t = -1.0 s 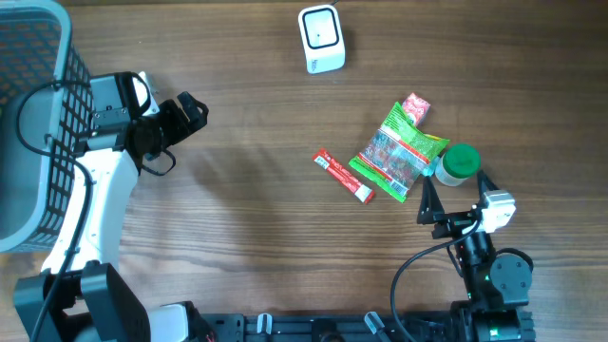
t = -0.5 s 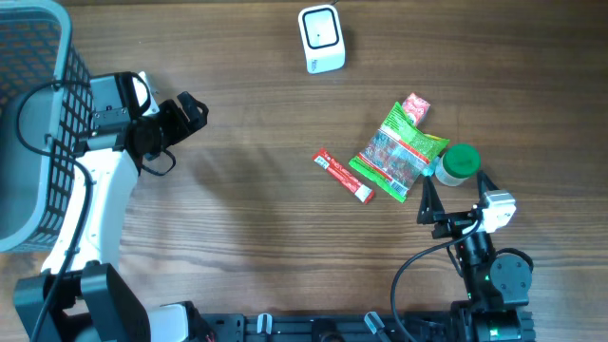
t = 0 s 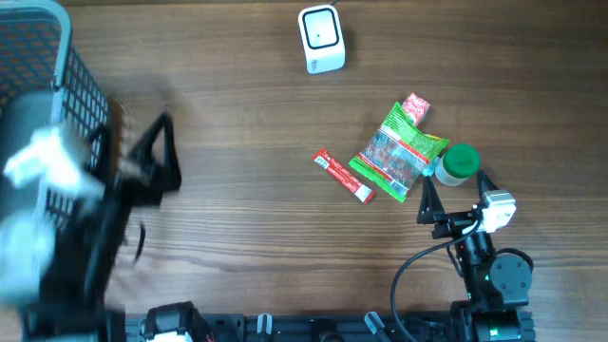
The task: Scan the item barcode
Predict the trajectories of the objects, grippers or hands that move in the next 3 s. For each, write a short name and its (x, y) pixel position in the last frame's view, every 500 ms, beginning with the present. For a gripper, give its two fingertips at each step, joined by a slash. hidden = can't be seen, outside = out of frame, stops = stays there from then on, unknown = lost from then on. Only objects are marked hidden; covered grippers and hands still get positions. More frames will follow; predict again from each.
robot's left gripper: (107, 123)/(162, 115) (122, 230)/(179, 227) (120, 167)/(180, 180) (155, 171)/(201, 172) (157, 181)/(207, 180) stops

